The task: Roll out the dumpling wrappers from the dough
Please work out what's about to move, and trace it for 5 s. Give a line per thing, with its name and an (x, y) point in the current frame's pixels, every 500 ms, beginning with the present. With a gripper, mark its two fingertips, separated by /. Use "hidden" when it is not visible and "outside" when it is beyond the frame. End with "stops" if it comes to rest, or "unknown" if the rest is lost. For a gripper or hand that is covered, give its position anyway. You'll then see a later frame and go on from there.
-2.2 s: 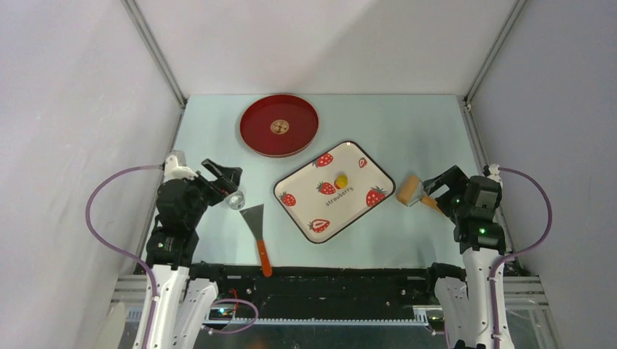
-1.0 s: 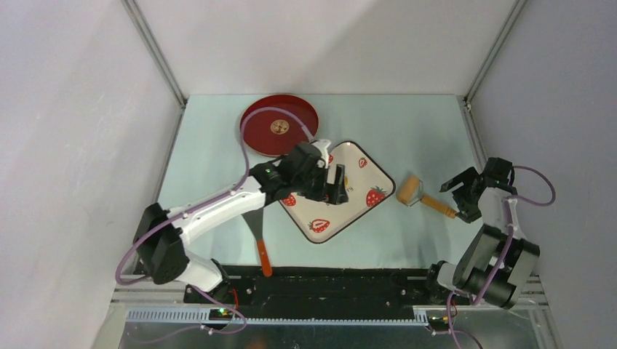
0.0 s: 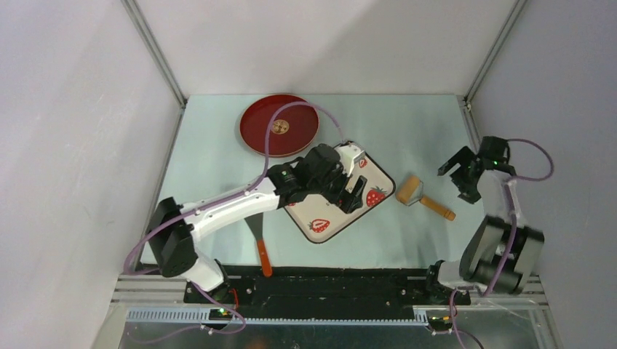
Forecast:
wooden dough roller: (423, 197) (423, 197) (423, 197) (423, 197) (423, 197) (421, 197) (412, 200) (397, 214) (380, 235) (372, 239) (371, 240)
robot's left gripper: (341, 188)/(362, 204) (389, 183)/(397, 207) (409, 183)/(415, 207) (357, 152)/(376, 172) (337, 162)/(357, 181) (330, 161)/(351, 180) (318, 165)/(340, 183) (306, 170)/(329, 187) (304, 172)/(327, 188) (315, 179)/(335, 198) (367, 191)/(380, 213)
robot's right gripper: (440, 174)/(459, 194) (451, 170)/(469, 193) (444, 177)/(460, 199) (433, 188)/(440, 194) (422, 184)/(426, 187) (422, 188)/(422, 188) (415, 185)/(415, 185) (392, 204)/(392, 204) (369, 224)/(369, 224) (361, 220)/(384, 214) (405, 192)/(425, 205)

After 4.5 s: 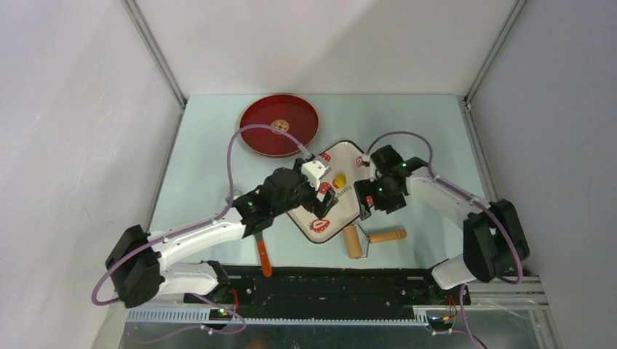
wooden dough roller: (371, 239) (371, 240) (371, 241) (370, 239) (365, 233) (328, 218) (304, 222) (301, 225) (299, 226) (308, 215) (339, 189)
robot's left gripper: (318, 180)/(338, 200) (369, 196)/(382, 218) (364, 228)/(373, 251) (371, 235)/(372, 237) (366, 225)/(368, 230) (323, 214)/(326, 219) (303, 217)/(306, 222) (301, 219)/(304, 225) (298, 220)/(301, 225) (292, 207)/(309, 232) (282, 192)/(306, 195)
robot's right gripper: (363, 217)/(386, 211) (406, 192)/(425, 205) (406, 196)/(422, 213) (415, 193)/(429, 212) (416, 188)/(429, 208) (381, 185)/(394, 197) (328, 200)/(338, 203) (301, 219)/(310, 220) (302, 222)/(306, 223) (301, 221)/(306, 222) (348, 188)/(354, 190)

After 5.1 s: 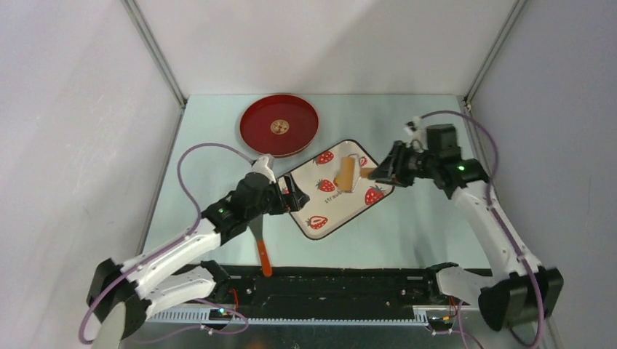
wooden dough roller: (360, 174) (383, 174) (382, 178) (381, 188) (380, 197) (373, 204) (370, 206) (371, 206) (366, 206) stops
strawberry-print tray: (334, 189) (335, 189) (340, 190) (344, 205) (348, 218) stops
yellow dough: (340, 178) (342, 178) (348, 181) (353, 199) (357, 214) stops
robot's left gripper: (285, 200)/(307, 197) (292, 220)/(302, 214) (299, 214)/(299, 214) (295, 220)/(295, 220) stops
robot's right gripper: (370, 176)/(376, 178) (393, 178)/(398, 181) (392, 181)/(397, 183) (393, 188)/(398, 191) (383, 193)/(390, 194) (376, 202)/(384, 203) (371, 205)/(379, 205) (372, 205)/(380, 205) (367, 206)/(375, 205) stops

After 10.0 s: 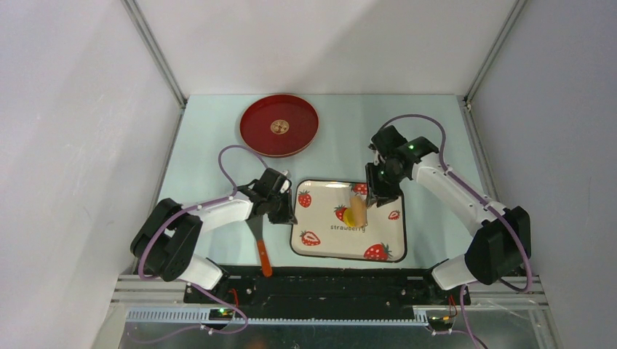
wooden dough roller: (367, 205) (360, 208) (357, 209) (354, 209) (349, 210) (328, 217) (344, 202) (358, 202) (362, 206) (363, 206) (366, 205)
robot's right gripper: (368, 205)/(376, 205) (359, 208)/(367, 208) (359, 208)/(366, 208) (355, 211)/(363, 209) (351, 211)/(359, 210) (327, 217)/(335, 216) (345, 198)/(352, 198) (363, 202)/(370, 201) (364, 204)/(372, 204) (368, 203)/(375, 203) (370, 204)/(378, 204)

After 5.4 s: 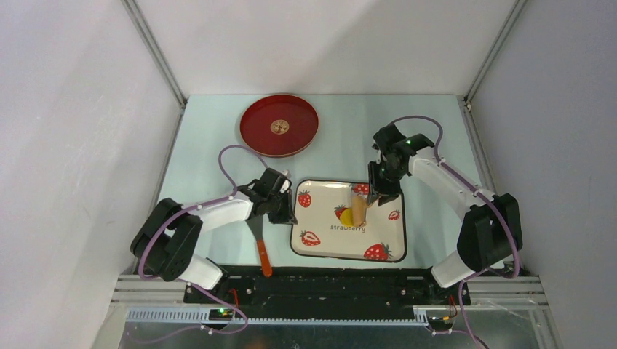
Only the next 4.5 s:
wooden dough roller: (368, 205) (370, 205) (372, 204) (373, 204) (373, 204) (374, 204) (380, 205) (387, 206) (386, 205) (358, 199)
robot's right gripper: (372, 204)/(380, 204) (374, 204)/(381, 205) (376, 203)/(384, 204) (377, 203)/(385, 205) (378, 203)/(386, 205) (378, 204)/(386, 205) (377, 204)/(386, 205) (390, 206)/(398, 207) (387, 205)/(395, 205) (358, 196)/(366, 195)

